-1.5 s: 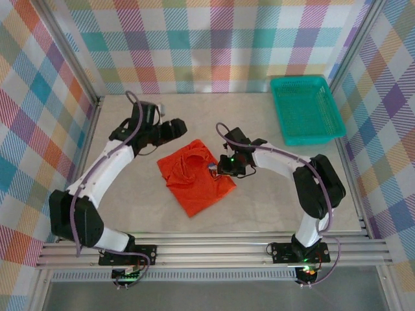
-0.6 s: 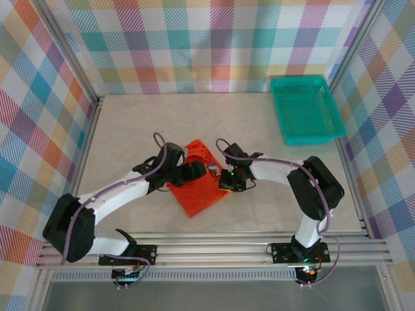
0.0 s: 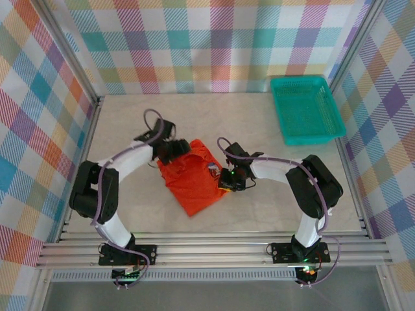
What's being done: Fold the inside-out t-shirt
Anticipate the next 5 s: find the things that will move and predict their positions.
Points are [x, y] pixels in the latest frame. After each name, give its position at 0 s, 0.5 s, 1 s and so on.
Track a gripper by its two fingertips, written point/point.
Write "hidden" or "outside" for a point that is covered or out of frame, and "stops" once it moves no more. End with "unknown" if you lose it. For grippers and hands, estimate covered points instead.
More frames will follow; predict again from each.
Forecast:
robot's left gripper: [174, 158]/[187, 151] [168, 145]/[182, 138] [190, 179]/[202, 172] [167, 165]/[179, 157] [163, 148]/[176, 141] [157, 154]/[170, 145] [158, 171]/[170, 162] [163, 175]/[175, 166] [177, 165]/[189, 159] [174, 144]/[186, 139] [174, 151]/[187, 146]
robot's right gripper: [220, 187]/[223, 188] [220, 185]/[224, 186] [219, 185]/[222, 186] [218, 186]/[220, 186] [217, 184]/[221, 185] [198, 157]/[202, 158] [184, 139]/[189, 141] [203, 149]/[210, 152] [212, 183]/[219, 185] [216, 153]/[230, 156] [214, 147]/[228, 150]

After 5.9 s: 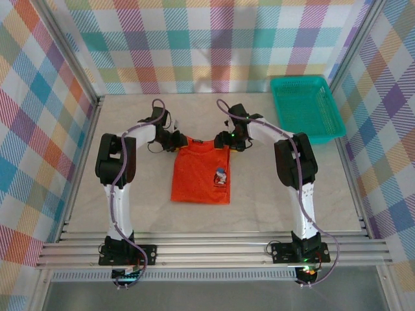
red t-shirt: [201, 172] [204, 150] [207, 129] [209, 122] [208, 138] [208, 153] [208, 162] [209, 160] [183, 139] [165, 126] [165, 127]
robot's left gripper: [185, 148]/[188, 146] [187, 147]/[188, 146] [194, 130]/[194, 129] [191, 108]/[191, 108] [194, 169]/[194, 169] [188, 154]/[188, 154] [178, 147]/[194, 142] [206, 156]/[225, 152] [178, 137]/[194, 128] [165, 124]/[180, 117] [158, 120]/[179, 116]
robot's right gripper: [217, 147]/[230, 149] [218, 150]/[226, 151] [218, 125]/[218, 125] [227, 125]/[227, 125] [229, 171]/[229, 171] [226, 153]/[226, 153] [223, 152]/[235, 154] [249, 157]/[261, 161] [249, 160]/[261, 164] [247, 158]/[261, 162] [266, 141]/[290, 142]

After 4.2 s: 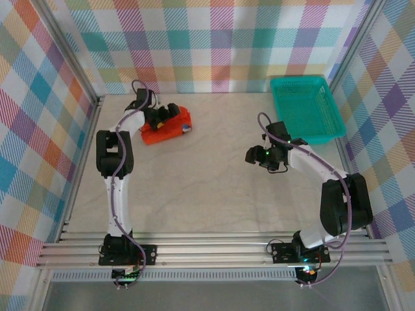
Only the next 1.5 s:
robot's left gripper: [165, 124]/[179, 115] [164, 126]/[180, 118] [144, 139]/[166, 138] [133, 156]/[155, 156]
robot's right gripper: [248, 160]/[260, 164] [247, 149]/[267, 153] [275, 157]/[298, 157] [277, 151]/[299, 152]

